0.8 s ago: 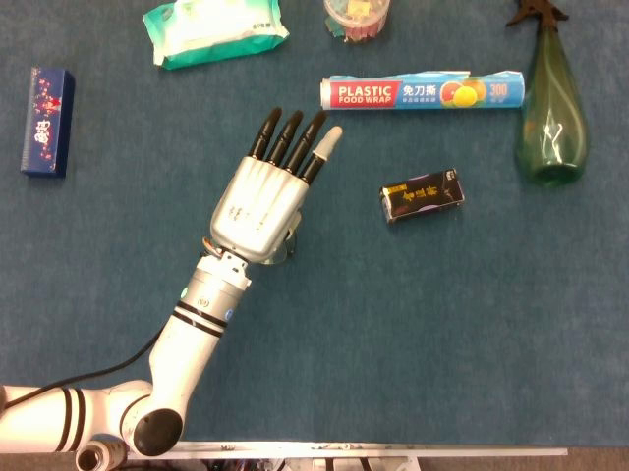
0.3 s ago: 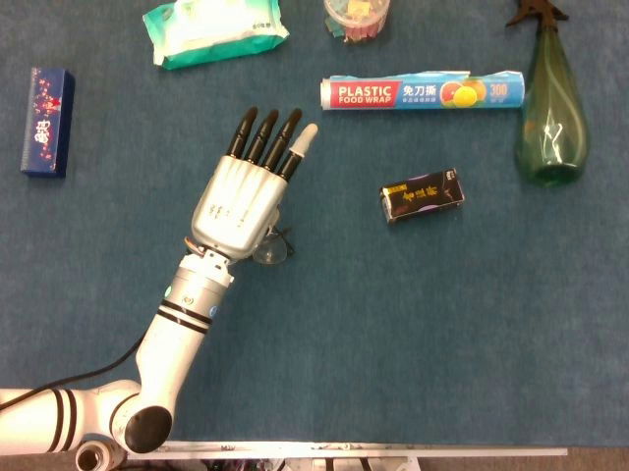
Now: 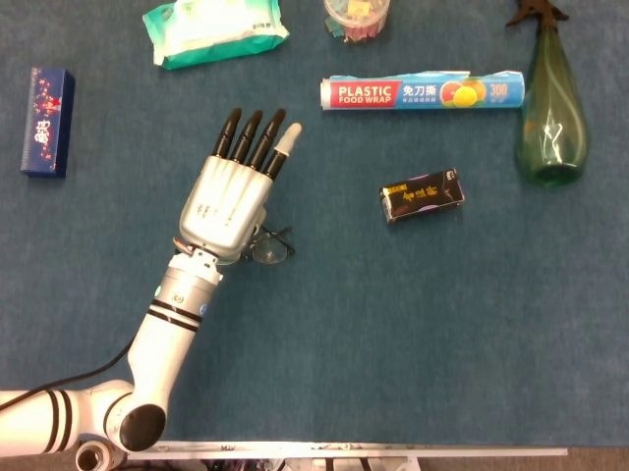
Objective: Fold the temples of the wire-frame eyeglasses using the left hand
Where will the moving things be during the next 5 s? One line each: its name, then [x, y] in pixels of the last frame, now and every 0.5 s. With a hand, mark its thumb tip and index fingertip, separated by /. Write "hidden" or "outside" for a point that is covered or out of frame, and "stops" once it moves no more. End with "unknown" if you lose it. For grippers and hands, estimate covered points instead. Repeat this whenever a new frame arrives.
silver five-fingered robot hand: [261, 210]/[296, 127] [248, 211]/[278, 128] [232, 216]/[257, 132] [229, 220]/[250, 136] [224, 223]/[244, 140] [221, 223]/[238, 140] [221, 225]/[239, 140] [215, 232]/[233, 148] [218, 235]/[235, 153] [216, 232]/[230, 149] [170, 220]/[187, 129]

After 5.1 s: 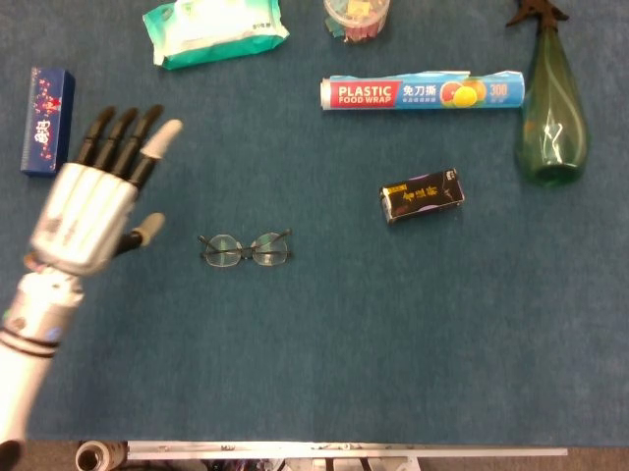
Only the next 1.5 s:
silver five-fingered robot hand: [158, 218]/[176, 125] [75, 242]/[80, 162] [21, 253]/[21, 179] [0, 253]/[0, 182]

